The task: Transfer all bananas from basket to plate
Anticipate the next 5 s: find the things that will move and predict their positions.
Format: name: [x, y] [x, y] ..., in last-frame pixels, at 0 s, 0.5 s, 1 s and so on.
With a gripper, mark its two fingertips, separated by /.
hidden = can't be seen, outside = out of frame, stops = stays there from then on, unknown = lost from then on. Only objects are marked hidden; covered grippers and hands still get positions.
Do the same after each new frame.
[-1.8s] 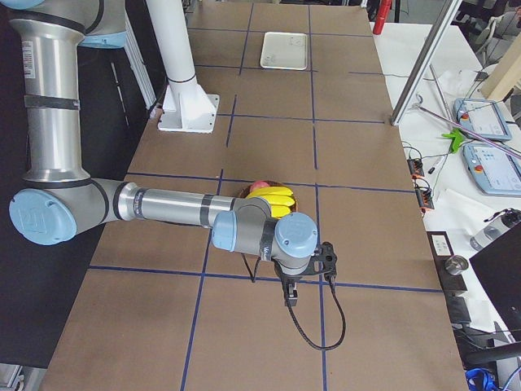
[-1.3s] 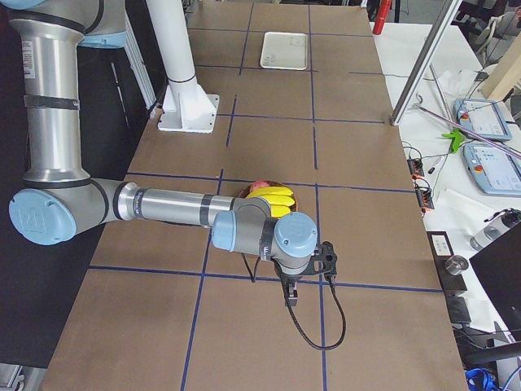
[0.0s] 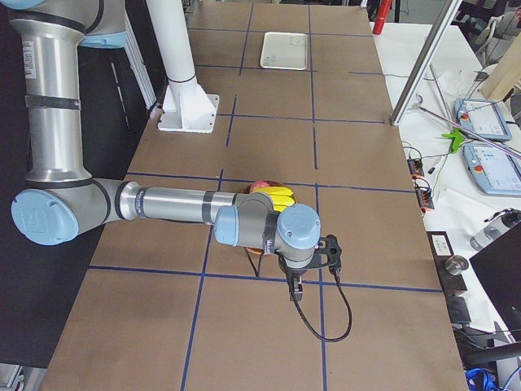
robot's right gripper: [291, 260]/[293, 292] [297, 243]/[301, 274] [298, 195]/[303, 221] [286, 166]/[289, 187] [273, 167]/[277, 183] [266, 173]/[270, 188] [262, 180]/[265, 191] [260, 186]/[263, 196] stops

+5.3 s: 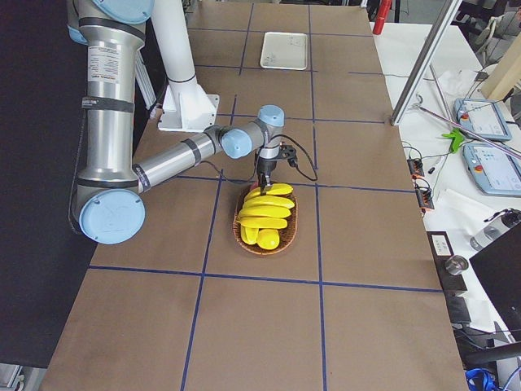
yellow banana: [269, 190] [273, 164] [276, 138] [278, 111] [279, 85] [275, 77] [270, 69] [268, 66] [268, 65] [274, 60] [284, 51]
robot's left gripper: outside outside outside outside [304, 10]/[307, 9] [299, 31]/[305, 26] [281, 53]/[287, 48] [269, 68]/[274, 63] [266, 73]/[269, 69] [268, 72]/[270, 71] [280, 67]/[282, 66]
robot's right gripper: [261, 188]/[262, 195] [262, 176]/[264, 183] [260, 140]/[262, 147] [276, 101]/[277, 109] [265, 80]/[265, 88] [256, 66]/[256, 74] [255, 65]/[256, 73] [255, 62]/[256, 70] [255, 61]/[255, 70] [254, 61]/[255, 71] [252, 54]/[253, 75]

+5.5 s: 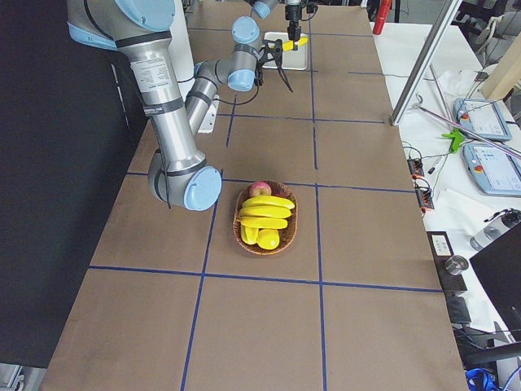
yellow banana: [294, 44] [291, 40] [289, 36] stops
robot's left gripper: [294, 49]/[295, 49] [291, 37]/[292, 39] [287, 36]/[288, 39] [287, 34]/[290, 40] [291, 29]/[294, 37] [297, 25]/[301, 31] [296, 32]/[303, 36] stops
robot's right gripper: [264, 64]/[264, 85] [279, 80]/[276, 100] [280, 83]/[277, 103] [281, 83]/[278, 103] [280, 95]/[278, 114] [268, 132]/[269, 150] [263, 171]/[265, 190] [263, 185]/[264, 202] [260, 187]/[260, 203] [258, 190]/[259, 205] [258, 193]/[259, 203]

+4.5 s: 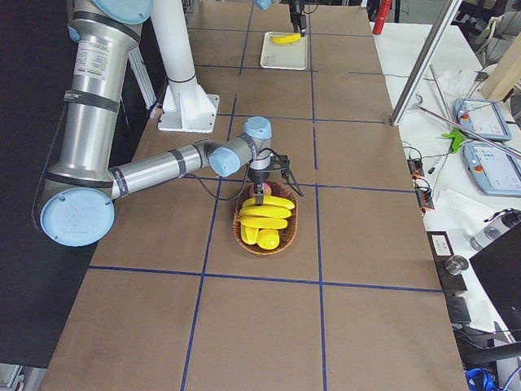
yellow banana: [269, 201] [269, 200] [270, 195] [271, 188] [272, 182] [282, 151] [283, 121] [280, 96] [276, 70] [275, 66] [275, 65]
robot's left gripper: [295, 34]/[301, 38] [295, 34]/[301, 38] [294, 36]/[301, 40] [294, 36]/[300, 40] [294, 36]/[300, 40] [294, 37]/[300, 41] [296, 43]/[303, 45] [293, 47]/[301, 43] [282, 58]/[290, 52] [276, 67]/[282, 63] [273, 73]/[279, 69]
robot's right gripper: [258, 190]/[259, 205] [258, 193]/[259, 203] [258, 195]/[258, 204] [258, 196]/[258, 203] [260, 183]/[261, 191] [267, 154]/[268, 161] [279, 99]/[279, 106] [270, 72]/[270, 80] [262, 64]/[262, 72] stops

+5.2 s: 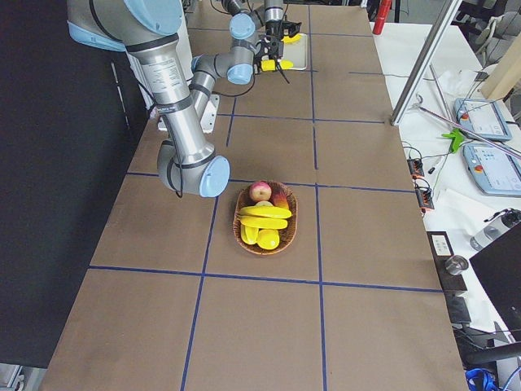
yellow banana: [274, 65] [276, 63] [280, 59] [284, 53] [289, 47] stops
robot's left gripper: [275, 74]/[278, 72] [280, 71]/[283, 69] [292, 59]/[295, 60] [290, 48]/[292, 50] [291, 46]/[293, 49] [291, 43]/[293, 46] [292, 38]/[298, 45] [292, 35]/[297, 42] [286, 43]/[291, 50] [282, 50]/[288, 56] [282, 52]/[288, 58]
robot's right gripper: [260, 63]/[260, 71] [259, 54]/[260, 74] [263, 55]/[263, 76] [271, 64]/[270, 84] [274, 67]/[273, 87] [275, 68]/[274, 87] [278, 73]/[276, 93] [279, 94]/[280, 112] [273, 134]/[275, 154] [263, 164]/[264, 187] [261, 185]/[258, 207]

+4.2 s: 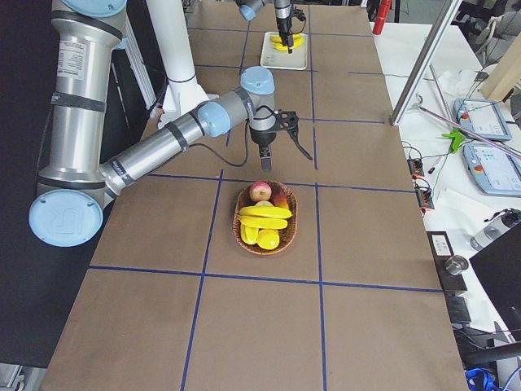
yellow banana: [265, 212] [265, 212] [265, 212] [266, 212] [267, 212] [266, 212] [267, 208] [267, 205] [273, 179] [281, 145] [289, 111]
robot's left gripper: [283, 47]/[289, 54] [282, 51]/[288, 57] [282, 52]/[288, 59] [282, 53]/[288, 59] [282, 53]/[288, 59] [282, 53]/[287, 59] [282, 53]/[287, 60] [282, 53]/[287, 60] [282, 53]/[287, 60] [282, 54]/[287, 60] [285, 58]/[292, 60]
robot's right gripper: [266, 148]/[268, 169] [264, 174]/[262, 197] [258, 188]/[256, 210] [253, 195]/[251, 214] [252, 199]/[250, 214] [252, 203]/[251, 218] [253, 205]/[252, 215] [254, 201]/[253, 209] [252, 177]/[252, 186] [267, 149]/[268, 158] [277, 109]/[278, 118]

